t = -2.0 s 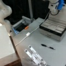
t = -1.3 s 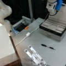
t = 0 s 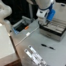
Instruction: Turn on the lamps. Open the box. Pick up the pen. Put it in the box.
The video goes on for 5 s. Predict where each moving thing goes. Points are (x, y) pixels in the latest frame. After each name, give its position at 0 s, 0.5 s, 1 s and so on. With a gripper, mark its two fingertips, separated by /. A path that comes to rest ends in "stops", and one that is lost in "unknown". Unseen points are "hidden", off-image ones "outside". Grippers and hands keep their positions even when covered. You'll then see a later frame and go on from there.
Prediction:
gripper: (47, 21)/(51, 13) (44, 27)/(48, 19) (44, 32)/(47, 26) (44, 37)/(47, 31) (43, 40)/(45, 33) (44, 42)/(45, 35) (46, 44)/(45, 37) (47, 45)/(45, 38) (48, 46)/(46, 39) (49, 48)/(47, 41) (49, 49)/(47, 42)

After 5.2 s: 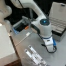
black pen: (48, 47) (48, 47) (48, 47) (48, 47) (48, 47) (48, 47) (48, 47) (48, 47) (48, 46) (47, 44) (46, 41)
gripper: (49, 49)/(47, 42) (49, 50)/(47, 43) (49, 51)/(48, 44) (49, 51)/(47, 44) (48, 50)/(47, 44) (48, 50)/(46, 44) (48, 48)/(47, 46) (47, 47)/(47, 46) (47, 47)/(47, 46) (47, 45)/(46, 44) (46, 42)/(45, 41)

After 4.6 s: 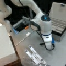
black pen: (47, 44) (46, 40) (46, 36) (48, 32) (50, 28) (51, 24) (53, 23) (54, 23) (54, 24) (55, 25) (54, 26)
gripper: (47, 44)/(46, 43) (45, 41)/(45, 40) (45, 37)/(45, 36) (47, 33)/(47, 32) (49, 27)/(49, 27) (50, 24)/(51, 24) (53, 23)/(53, 22) (54, 24)/(54, 23) (54, 24)/(54, 24) (54, 25)/(55, 24) (54, 27)/(56, 24)

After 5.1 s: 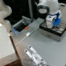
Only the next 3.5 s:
gripper: (54, 27)/(56, 24) (54, 27)/(58, 22) (53, 27)/(58, 22) (51, 27)/(55, 23) (47, 30)/(52, 25) (45, 34)/(50, 28) (42, 36)/(48, 30) (41, 36)/(47, 30)

